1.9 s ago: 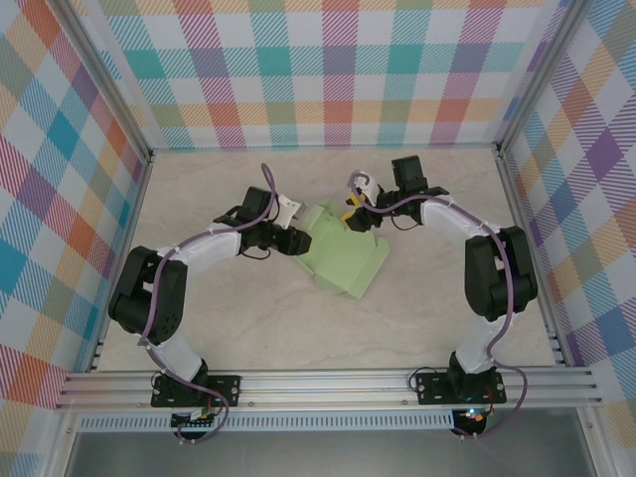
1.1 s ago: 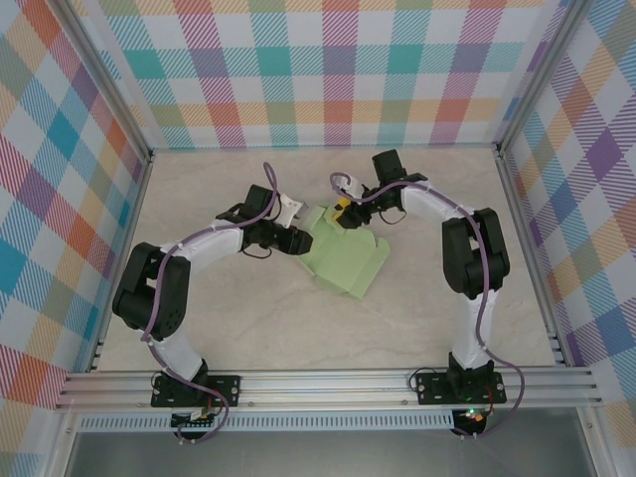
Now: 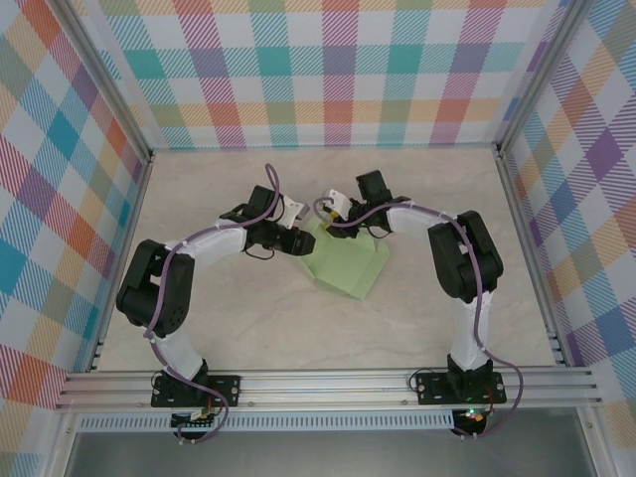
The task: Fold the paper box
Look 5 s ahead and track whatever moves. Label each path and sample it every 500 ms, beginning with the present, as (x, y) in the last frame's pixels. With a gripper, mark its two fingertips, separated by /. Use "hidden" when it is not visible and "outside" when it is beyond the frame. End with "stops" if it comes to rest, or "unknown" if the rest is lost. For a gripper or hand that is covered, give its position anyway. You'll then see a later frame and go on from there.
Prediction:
green paper box: (343, 253) (345, 251) (342, 249) (339, 252) (341, 254) (343, 257) (344, 262) (344, 265) (342, 268) (339, 273) (337, 276)
robot's left gripper: (304, 243)/(315, 247) (309, 238)/(325, 241) (296, 216)/(313, 216) (296, 221)/(313, 220) (310, 208)/(328, 207) (317, 210)/(335, 211) (328, 203)/(346, 205) (341, 204)/(357, 207) (345, 214)/(358, 219) (341, 216)/(354, 225) (339, 218)/(352, 229)
robot's right gripper: (325, 228)/(327, 221) (322, 220)/(323, 217) (325, 215)/(326, 213) (327, 217)/(328, 216) (334, 221)/(335, 220) (340, 221)/(341, 220) (352, 224)/(354, 223) (353, 230)/(356, 230) (349, 234)/(353, 233) (348, 237)/(352, 236) (343, 242)/(352, 237)

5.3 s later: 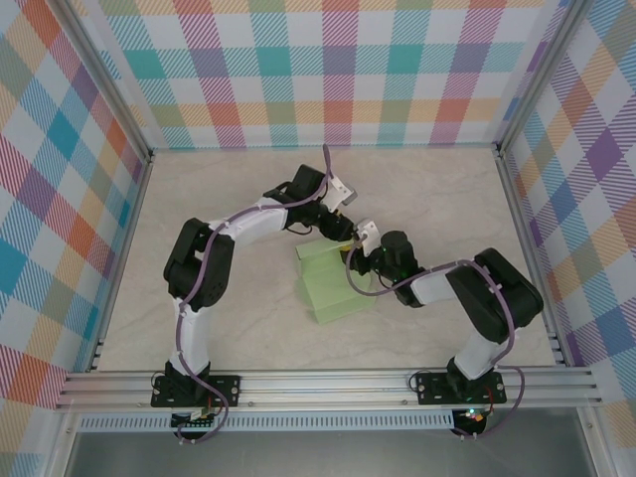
green paper box: (335, 278) (329, 278) (317, 275) (312, 276) (306, 278) (301, 281) (302, 288) (299, 290) (293, 290) stops
robot's left gripper: (343, 220)/(355, 233) (342, 221)/(355, 234) (342, 223)/(354, 237) (343, 224)/(352, 240) (341, 230)/(348, 245) (335, 232)/(342, 245) (333, 235)/(340, 248) (334, 240)/(338, 253) (334, 245)/(336, 258) stops
robot's right gripper: (341, 247)/(351, 240) (349, 257)/(357, 247) (342, 264)/(349, 254) (341, 264)/(350, 253) (338, 265)/(346, 252) (335, 267)/(342, 254) (327, 270)/(334, 256) (330, 277)/(335, 263) (324, 278)/(330, 261) (320, 277)/(327, 259) (320, 268)/(326, 256)

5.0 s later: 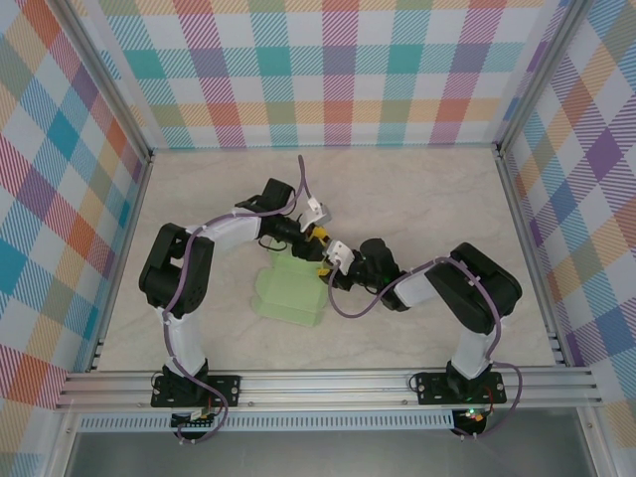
green paper box: (292, 287) (292, 281) (293, 268) (293, 268) (293, 267) (293, 268) (293, 268) (294, 268) (295, 265) (294, 255) (304, 239)
robot's left gripper: (330, 243)/(333, 255) (327, 234)/(332, 247) (300, 198)/(314, 208) (273, 223)/(291, 226) (273, 221)/(291, 224) (275, 221)/(290, 225) (275, 224)/(289, 227) (276, 224)/(290, 228) (276, 223)/(290, 227) (264, 206)/(284, 209) (212, 183)/(239, 180)
robot's right gripper: (320, 268)/(326, 256) (322, 260)/(330, 250) (324, 257)/(331, 248) (325, 266)/(335, 251) (328, 269)/(338, 252) (324, 258)/(332, 237) (322, 257)/(329, 238) (321, 252)/(326, 237) (321, 247)/(325, 236) (323, 243)/(329, 233) (327, 241)/(338, 239)

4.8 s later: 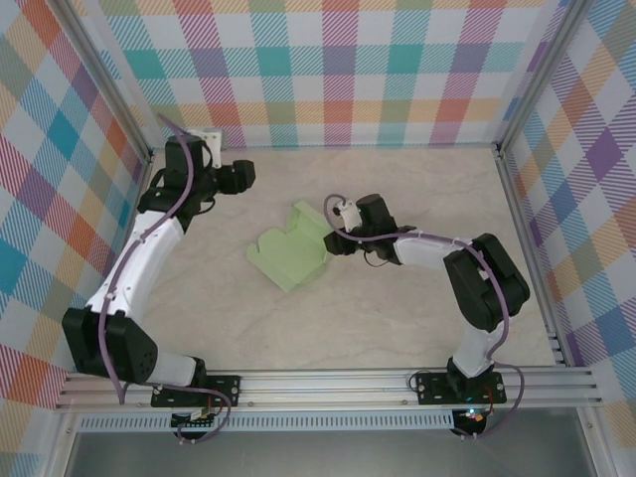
green paper box: (294, 246) (318, 229) (325, 235) (326, 235) (326, 235) (325, 234) (323, 228) (326, 219) (335, 221) (345, 225) (345, 224)
robot's left gripper: (223, 168)/(249, 168) (209, 211)/(239, 205) (244, 247)/(265, 237) (247, 247)/(269, 237) (245, 256)/(266, 246) (244, 261)/(266, 251) (242, 257)/(265, 247) (245, 233)/(268, 223) (247, 224)/(270, 215) (272, 221)/(295, 219) (265, 244)/(289, 243)
robot's right gripper: (326, 240)/(335, 236) (340, 238)/(358, 242) (351, 240)/(370, 247) (349, 203)/(372, 202) (340, 218)/(363, 215) (341, 220)/(357, 218) (342, 220)/(354, 223) (334, 228)/(346, 239) (348, 239)/(361, 252) (362, 228)/(378, 240) (360, 204)/(371, 197)

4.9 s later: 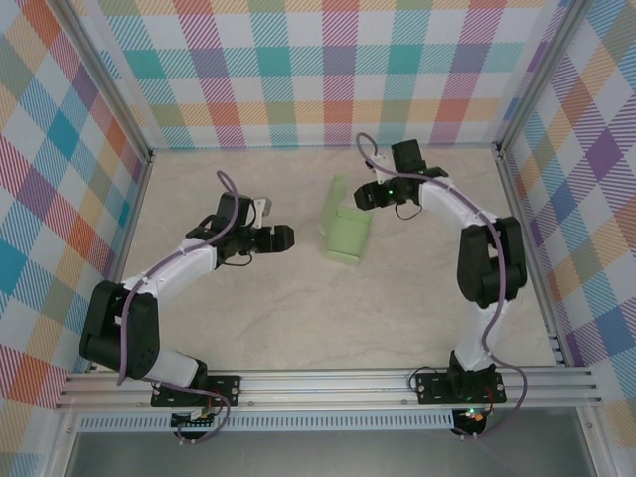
green paper box: (345, 225) (344, 221) (343, 218) (342, 217) (342, 216) (341, 216) (337, 215) stops
robot's left gripper: (269, 239)/(292, 238) (261, 241)/(285, 240) (258, 240)/(283, 239) (256, 241)/(282, 239) (268, 243)/(292, 240) (291, 241)/(311, 239) (298, 238)/(317, 238) (299, 241)/(318, 241) (300, 241)/(319, 241) (300, 241)/(319, 241) (298, 230)/(318, 230)
robot's right gripper: (358, 200)/(373, 195) (363, 217)/(369, 208) (366, 214)/(368, 211) (367, 234)/(375, 232) (379, 215)/(387, 219) (371, 227)/(374, 230) (367, 221)/(370, 226) (361, 224)/(363, 227) (356, 225)/(359, 227) (355, 224)/(358, 226) (358, 223)/(364, 225)

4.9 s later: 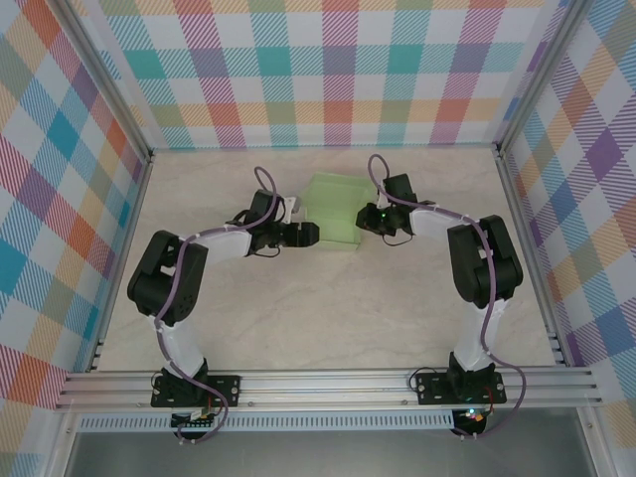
green paper box: (336, 211) (330, 214) (330, 214) (330, 214) (330, 214) (330, 214) (328, 214) (328, 214) (328, 214) (323, 217) (323, 222)
robot's left gripper: (299, 235)/(318, 235) (292, 221)/(313, 222) (258, 199)/(282, 195) (281, 197)/(300, 197) (294, 197)/(311, 201) (300, 200)/(311, 203) (300, 199)/(307, 201) (295, 201)/(308, 204) (292, 201)/(306, 205) (292, 206)/(302, 207) (293, 208)/(302, 208)
robot's right gripper: (358, 223)/(363, 225) (358, 219)/(368, 222) (373, 202)/(395, 205) (369, 188)/(383, 198) (362, 198)/(375, 203) (353, 196)/(365, 201) (350, 199)/(361, 204) (356, 198)/(368, 201) (351, 199)/(362, 201) (343, 202)/(352, 204) (333, 210)/(343, 212)

